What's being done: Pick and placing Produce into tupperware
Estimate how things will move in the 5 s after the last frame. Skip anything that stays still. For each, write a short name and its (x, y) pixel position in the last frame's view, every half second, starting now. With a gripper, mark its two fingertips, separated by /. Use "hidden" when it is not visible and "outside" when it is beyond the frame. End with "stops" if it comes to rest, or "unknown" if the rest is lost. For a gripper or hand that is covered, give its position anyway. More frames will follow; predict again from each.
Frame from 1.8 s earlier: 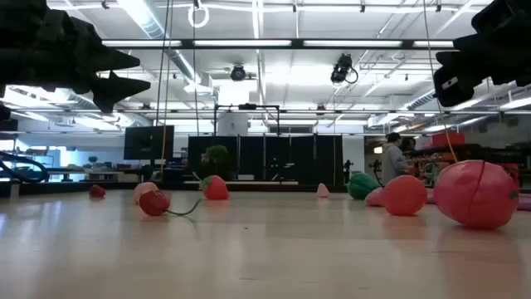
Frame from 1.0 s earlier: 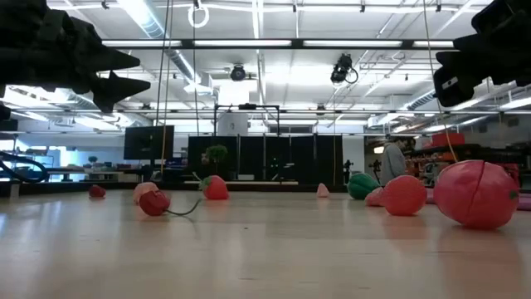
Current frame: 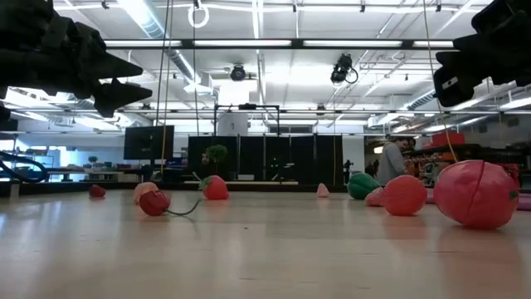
green toy watermelon: (363, 186) (363, 186) (363, 186) (363, 186) (363, 186) (363, 186) (363, 186) (363, 186) (363, 186) (361, 186) (363, 156)
robot's left gripper: (151, 94)/(142, 73) (151, 91)/(142, 70) (152, 87)/(143, 62) (152, 88)/(144, 64) (150, 98)/(145, 71) (153, 79)/(149, 51) (149, 31)/outside (164, 10)/outside (180, 26)/(183, 4) stops
robot's right gripper: (456, 42)/(438, 55) (456, 43)/(439, 57) (456, 46)/(440, 63) (446, 48)/(431, 61) (432, 2)/(423, 11) (395, 44)/(393, 54) (367, 103)/(377, 106) (359, 143)/(372, 144) (357, 176)/(371, 175) (355, 194)/(370, 191) (354, 193)/(365, 190)

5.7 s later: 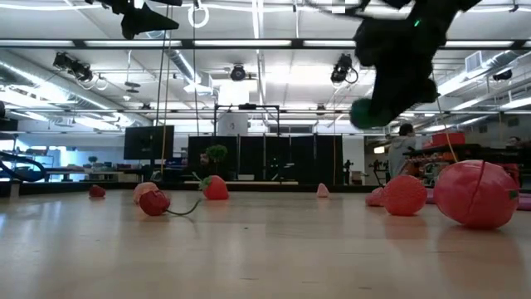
green toy watermelon: (367, 114) (446, 87) hidden hidden hidden hidden hidden hidden hidden hidden hidden
robot's right gripper: (372, 113)/(380, 123) (453, 83)/(462, 102) outside outside outside outside outside outside (410, 42)/(414, 62) (381, 59)/(392, 70) (373, 67)/(385, 76)

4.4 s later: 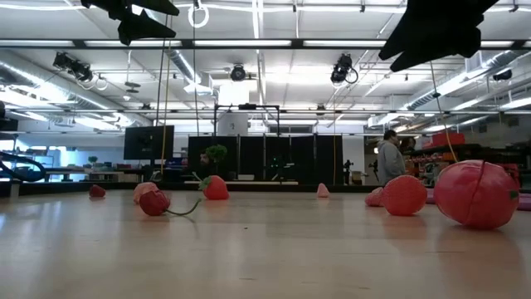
robot's right gripper: (382, 57)/(392, 69) (374, 66)/(386, 75) (370, 70)/(383, 78) (370, 70)/(383, 78) (352, 87)/(361, 98) (368, 131)/(374, 141) (369, 150)/(376, 156) stops

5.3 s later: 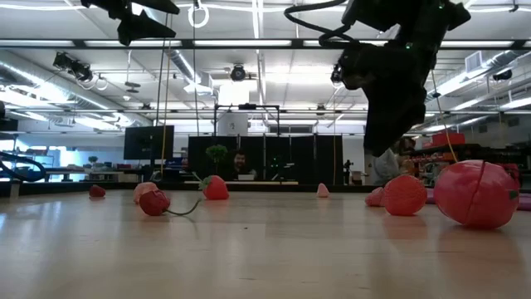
small pink toy fruit: (377, 197) (377, 197) (375, 197) (388, 175) (432, 120) hidden hidden hidden hidden hidden hidden
robot's left gripper: (177, 35)/(181, 13) (185, 22)/outside (187, 27)/(192, 3) (188, 23)/(191, 5) (197, 46)/(199, 31) (209, 56)/(209, 38) (214, 80)/(217, 63) (216, 87)/(218, 71) (206, 119)/(208, 109) (201, 174)/(205, 171) (199, 176)/(205, 172)
robot's right gripper: (367, 147)/(374, 155) (381, 180)/(383, 183) (375, 203)/(377, 200) (372, 200)/(373, 200) (425, 135)/(425, 136) outside outside outside (503, 93)/(498, 108) (389, 82)/(396, 88) (389, 82)/(396, 88)

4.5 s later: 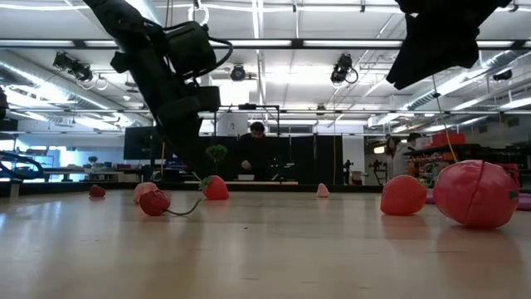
red toy strawberry with green stem: (215, 188) (215, 188) (216, 188) (216, 187) (217, 187) (252, 143) (296, 88) (336, 34) hidden hidden hidden
robot's left gripper: (201, 174)/(205, 171) (199, 176)/(205, 172) (193, 185)/(200, 185) (194, 184)/(199, 185) (200, 183)/(200, 183) (222, 170)/(222, 170) (274, 105)/(274, 105) (354, 19)/(354, 19) outside outside outside
robot's right gripper: (389, 82)/(396, 88) (389, 82)/(396, 88) (389, 82)/(396, 88) (389, 82)/(396, 88) (389, 82)/(396, 88) (389, 82)/(396, 88) (383, 78)/(390, 82) (384, 51)/(391, 54) (417, 18)/(421, 28) (407, 32)/(412, 40) (402, 42)/(407, 48)

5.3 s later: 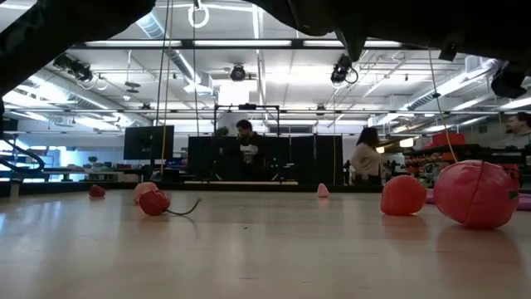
large pinkish-red toy fruit: (475, 194) (475, 194) (475, 194) (475, 194) (475, 194) (475, 194) (475, 194) (449, 176) (420, 136) (421, 89) hidden
robot's left gripper: outside outside outside outside (301, 67)/(300, 64) outside outside outside stops
robot's right gripper: (402, 42)/(407, 48) (402, 42)/(407, 48) (402, 42)/(407, 48) (425, 51)/(424, 62) (485, 49)/(473, 66) (506, 102)/(472, 108) (513, 162)/(454, 161) (499, 212)/(433, 194) (450, 172)/(413, 169) (510, 54)/(467, 83) outside

